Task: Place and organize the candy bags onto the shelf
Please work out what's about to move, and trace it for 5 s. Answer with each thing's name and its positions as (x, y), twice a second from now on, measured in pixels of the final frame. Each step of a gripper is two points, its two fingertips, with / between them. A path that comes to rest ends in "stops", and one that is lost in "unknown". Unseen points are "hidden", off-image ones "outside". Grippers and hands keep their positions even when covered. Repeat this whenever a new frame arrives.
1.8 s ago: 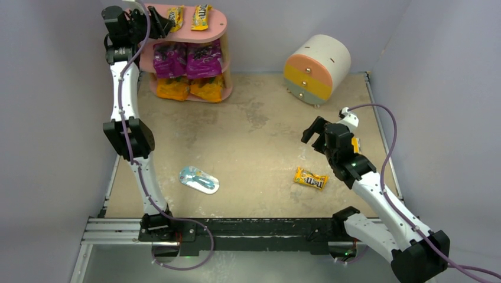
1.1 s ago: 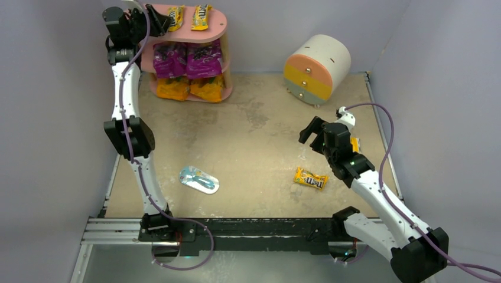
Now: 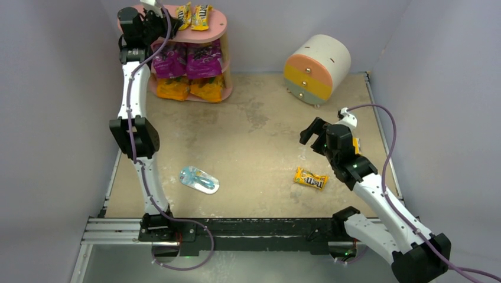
robot's left gripper: (176, 20)/(181, 21) (163, 18)/(177, 23) (161, 18)/(180, 23) (166, 22)/(188, 28) (155, 25)/(178, 30) (146, 24)/(171, 29) (176, 57)/(199, 60) (221, 139)/(238, 141) (217, 151)/(235, 151) stops
robot's right gripper: (302, 132)/(323, 141) (300, 134)/(320, 142) (299, 135)/(318, 143) (299, 136)/(319, 145) (299, 137)/(319, 145) (300, 136)/(320, 145) (299, 153)/(319, 161) (295, 165)/(315, 169) (291, 166)/(308, 166) (291, 174)/(307, 174) (295, 172)/(311, 174)

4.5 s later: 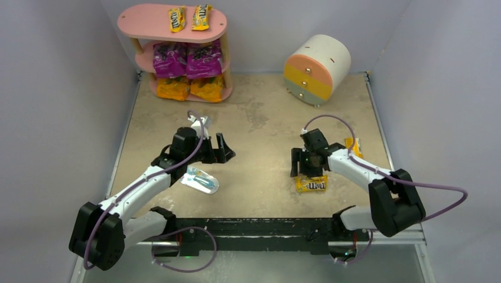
yellow M&M's candy bag: (312, 184) (312, 187) (312, 187) (311, 178) (276, 164) (257, 193) (254, 196) (252, 189) (227, 135) (152, 16) (147, 2)
robot's left gripper: (216, 153)/(234, 154) (217, 153)/(235, 154) (218, 152)/(236, 153) (221, 150)/(238, 152) (247, 149)/(255, 153) (248, 170)/(256, 174) (246, 184)/(251, 185) (246, 188)/(246, 188) (236, 142)/(237, 142) (149, 21)/(151, 20) (141, 1)/(143, 0)
robot's right gripper: (292, 175)/(307, 175) (295, 170)/(312, 173) (303, 182)/(316, 193) (307, 177)/(308, 179) (274, 167)/(274, 167) (258, 198)/(258, 198) (254, 200)/(254, 200) (255, 200)/(255, 191) (268, 160)/(287, 144) (287, 143)/(311, 138) (283, 143)/(308, 138)

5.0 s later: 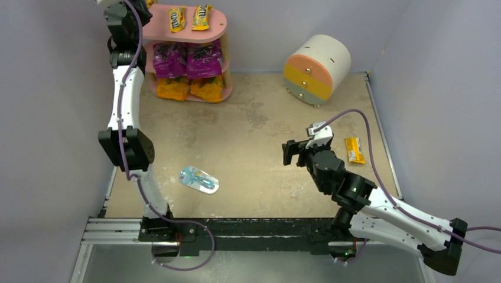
yellow M&M's candy bag: (146, 2) (149, 8) (153, 9) (153, 13) stops
yellow M&M's candy bag: (355, 150) (355, 150) (355, 150) (355, 150) (355, 150) (355, 150) (355, 150) (344, 143) (280, 142) (267, 160) (261, 168)
robot's left gripper: (141, 1)/(142, 0) (147, 9)/(148, 8) (140, 19)/(155, 5) (116, 21)/(135, 3) (148, 76)/(166, 64) (178, 119)/(193, 110) (183, 122)/(198, 113) (186, 121)/(201, 113) (242, 134)/(245, 140) (248, 144)/(243, 164) (256, 150)/(249, 171)
robot's right gripper: (283, 143)/(309, 138) (284, 141)/(309, 135) (285, 139)/(311, 134) (293, 135)/(320, 135) (349, 122)/(366, 138) (348, 137)/(366, 149) (346, 146)/(362, 154) (341, 142)/(345, 143) (275, 141)/(276, 140) (264, 163)/(263, 162) (259, 169)/(258, 169)

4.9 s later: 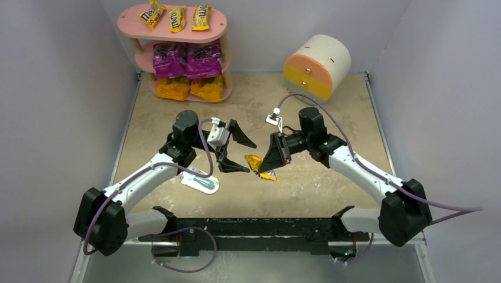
yellow M&M's candy bag: (261, 168) (261, 168) (261, 168) (260, 161) (255, 124) (177, 32) (147, 9) (132, 8) (133, 11) stops
robot's left gripper: (257, 147)/(250, 170) (255, 157)/(251, 168) (255, 155)/(249, 171) (252, 164)/(251, 166) (245, 123)/(246, 124) (164, 23)/(165, 22) (127, 3)/(128, 2) (128, 14)/(128, 12) (129, 18)/(130, 13) (123, 21)/(127, 7) (113, 35)/(121, 18)
robot's right gripper: (259, 170)/(259, 169) (259, 170)/(259, 170) (258, 170)/(258, 170) (256, 168)/(257, 168) (280, 127)/(299, 123) (290, 127)/(312, 127) stops

